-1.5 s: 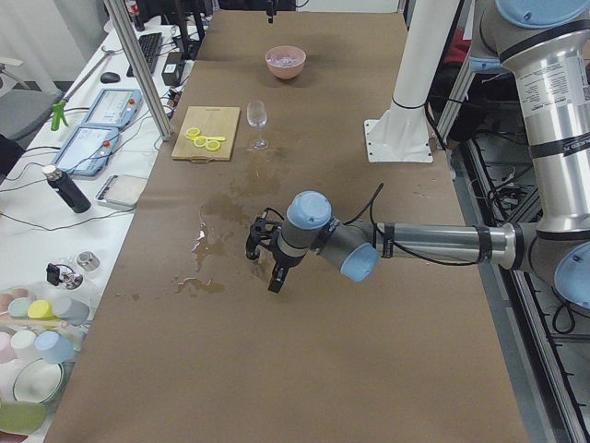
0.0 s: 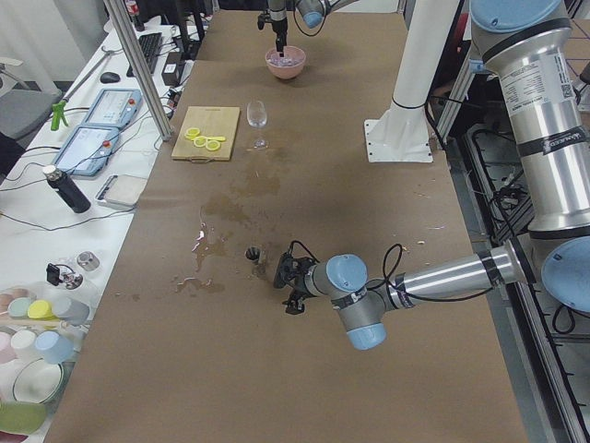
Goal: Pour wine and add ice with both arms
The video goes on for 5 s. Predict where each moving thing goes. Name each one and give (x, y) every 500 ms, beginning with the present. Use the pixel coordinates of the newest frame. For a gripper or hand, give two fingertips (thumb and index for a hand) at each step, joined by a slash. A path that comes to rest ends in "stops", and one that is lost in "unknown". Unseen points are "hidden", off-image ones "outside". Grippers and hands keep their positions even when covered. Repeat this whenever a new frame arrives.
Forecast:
robot's left gripper: (285, 303)/(292, 274) (271, 290)/(278, 263) (269, 278)/(276, 253) (262, 277)/(268, 252) (258, 282)/(265, 257) (252, 276)/(260, 252) (248, 274)/(257, 251) (253, 273)/(262, 251) (252, 272)/(260, 252) (249, 270)/(256, 251) (247, 270)/(253, 252)

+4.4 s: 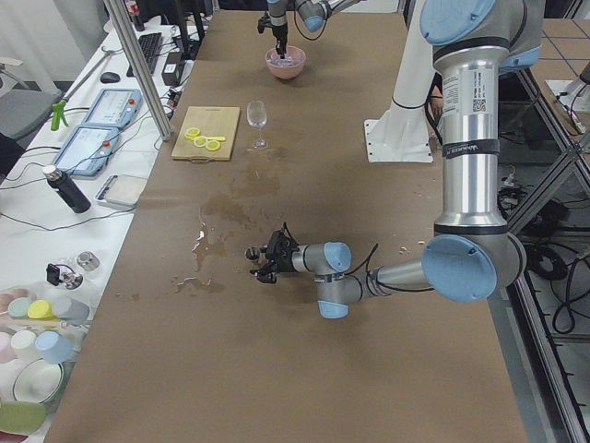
steel jigger: (254, 260) (254, 260) (254, 260) (254, 260) (254, 260) (253, 259) (253, 256) (254, 250) (247, 226) (237, 199) (228, 171)
clear ice cube: (283, 60) (283, 59) (283, 59) (283, 58) (279, 50) (273, 41) (269, 33) (268, 30) stops
robot's left gripper: (250, 271)/(257, 251) (247, 270)/(253, 251) (247, 270)/(253, 253) (247, 269)/(251, 256) (247, 268)/(251, 258) (247, 265)/(250, 259) (248, 264)/(250, 259) (251, 257)/(253, 251) (246, 245)/(249, 240) (234, 213)/(237, 208) (226, 180)/(228, 176)
robot's right gripper: (283, 61)/(285, 56) (284, 62)/(286, 57) (285, 62)/(286, 58) (284, 61)/(285, 57) (279, 53)/(280, 50) (272, 42)/(274, 39) (269, 36)/(270, 33) (268, 33)/(270, 30) stops

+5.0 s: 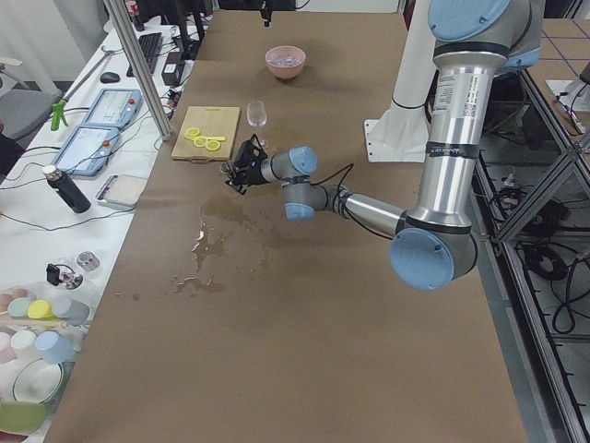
steel jigger: (229, 174) (222, 139) (230, 127) (240, 117) (248, 112) (251, 110) (251, 110) (252, 109) stops
clear ice cube: (266, 27) (266, 26) (265, 26) (265, 26) (265, 26) (265, 27) (265, 28) (266, 31) (266, 35) (267, 38) (268, 42)
robot's left gripper: (227, 183)/(229, 178) (220, 150)/(222, 145) (225, 136)/(227, 131) (236, 128)/(238, 124) (242, 122)/(245, 119) (243, 116)/(246, 114) (243, 116)/(245, 115) (243, 117)/(246, 117) (248, 116)/(251, 116) stops
robot's right gripper: (267, 29)/(269, 27) (266, 28)/(268, 26) (265, 29)/(267, 26) (265, 29)/(267, 26) (265, 29)/(267, 27) (266, 29)/(267, 27) (266, 30)/(268, 28) (266, 35)/(268, 33) (266, 38)/(268, 36) (267, 42)/(269, 40) (271, 47)/(272, 45)

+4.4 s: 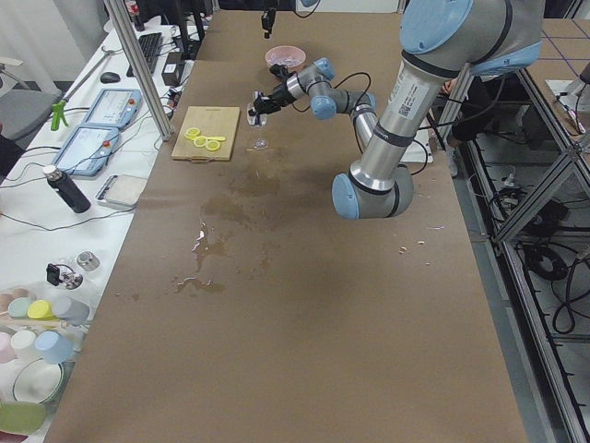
steel jigger: (256, 107) (254, 106) (253, 105) (251, 104) (249, 105) (247, 105) (246, 106) (245, 106) (243, 102) (242, 98) (243, 97)
robot's left gripper: (249, 115)/(252, 117) (248, 116)/(251, 118) (245, 113)/(248, 115) (243, 112)/(246, 115) (241, 112)/(244, 115) (239, 107)/(242, 111) (239, 106)/(242, 110) (239, 106)/(242, 110) (236, 104)/(239, 109) (236, 101)/(238, 106) (239, 96)/(241, 100)

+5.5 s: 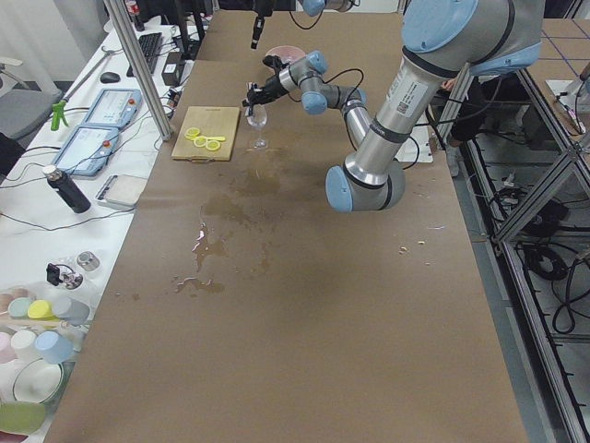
steel jigger: (251, 100) (236, 118) (222, 140) (210, 171) (206, 201) (213, 228) (220, 256) (221, 266) (223, 273) stops
clear ice cube: (254, 49) (247, 59) (244, 70) (245, 85) (246, 95) (249, 98) (252, 102) (255, 114) (257, 123) stops
robot's left gripper: (243, 106)/(246, 107) (229, 114)/(232, 113) (215, 152)/(218, 150) (202, 182)/(205, 178) (202, 223)/(205, 218) (214, 254)/(217, 249) (217, 267)/(220, 262) (219, 278)/(221, 273) stops
robot's right gripper: (253, 51)/(253, 49) (248, 58)/(248, 56) (241, 73)/(241, 71) (238, 86)/(238, 83) (249, 101)/(249, 98) (251, 103)/(251, 100) (252, 104)/(252, 99) (246, 97)/(246, 91) (243, 62)/(244, 57) (248, 32)/(248, 26) (249, 21)/(248, 14)

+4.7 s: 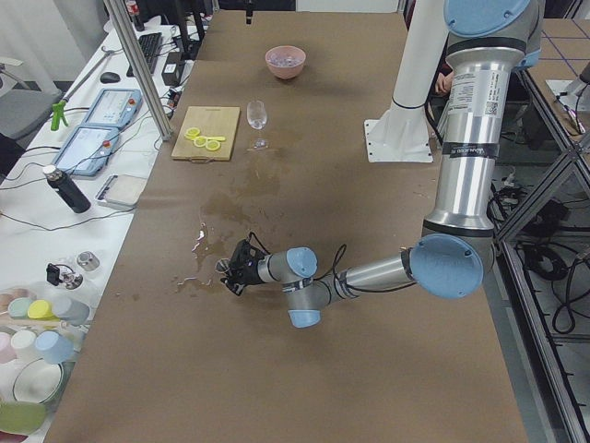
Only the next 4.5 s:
hand on the left: (442, 78)/(441, 90) outside outside outside outside outside outside (490, 146)/(486, 152) outside outside
robot's left gripper: (223, 281)/(225, 276) (222, 279)/(225, 274) (222, 280)/(225, 271) (221, 280)/(226, 269) (230, 282)/(242, 258) (230, 285)/(242, 258) (214, 278)/(228, 251) (210, 273)/(225, 244) (217, 283)/(231, 251) (193, 292)/(209, 260)
robot's right gripper: (249, 27)/(248, 20) (249, 19)/(248, 11) (256, 15)/(257, 7) (262, 15)/(264, 8) stops

